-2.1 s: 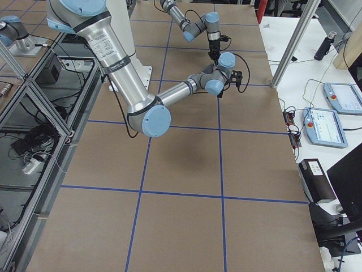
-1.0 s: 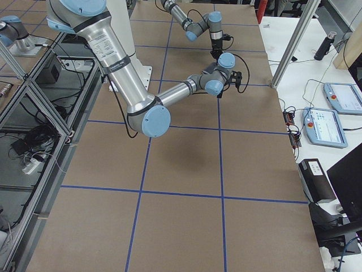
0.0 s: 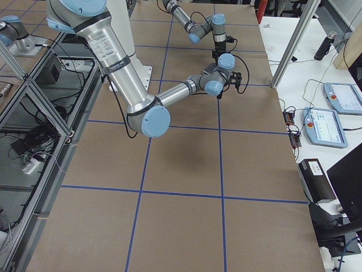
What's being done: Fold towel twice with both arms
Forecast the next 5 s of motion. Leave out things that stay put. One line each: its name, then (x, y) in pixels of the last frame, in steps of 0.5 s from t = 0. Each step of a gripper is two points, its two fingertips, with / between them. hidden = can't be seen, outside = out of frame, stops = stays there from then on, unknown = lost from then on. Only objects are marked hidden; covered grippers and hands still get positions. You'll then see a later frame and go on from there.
robot's left gripper: (217, 63)/(226, 65) (218, 65)/(226, 67) (219, 67)/(228, 70) (221, 69)/(230, 72) (223, 70)/(232, 72) (227, 68)/(236, 69) (233, 57)/(242, 59) (234, 33)/(240, 40) (230, 11)/(232, 19) outside/(222, 1) outside
robot's right gripper: (220, 83)/(218, 96) (220, 83)/(219, 96) (221, 83)/(220, 96) (222, 84)/(221, 96) (223, 84)/(221, 96) (225, 84)/(224, 97) (234, 92)/(234, 105) (240, 112)/(244, 124) (244, 135)/(250, 149) (242, 143)/(246, 161) (233, 157)/(237, 176)

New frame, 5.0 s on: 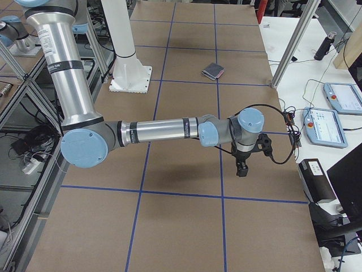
robot's right gripper: (234, 155)/(239, 173) (222, 171)/(224, 191) (220, 175)/(222, 195) (217, 179)/(218, 199) (210, 167)/(210, 188) (207, 167)/(207, 187) (203, 169)/(202, 190) stops

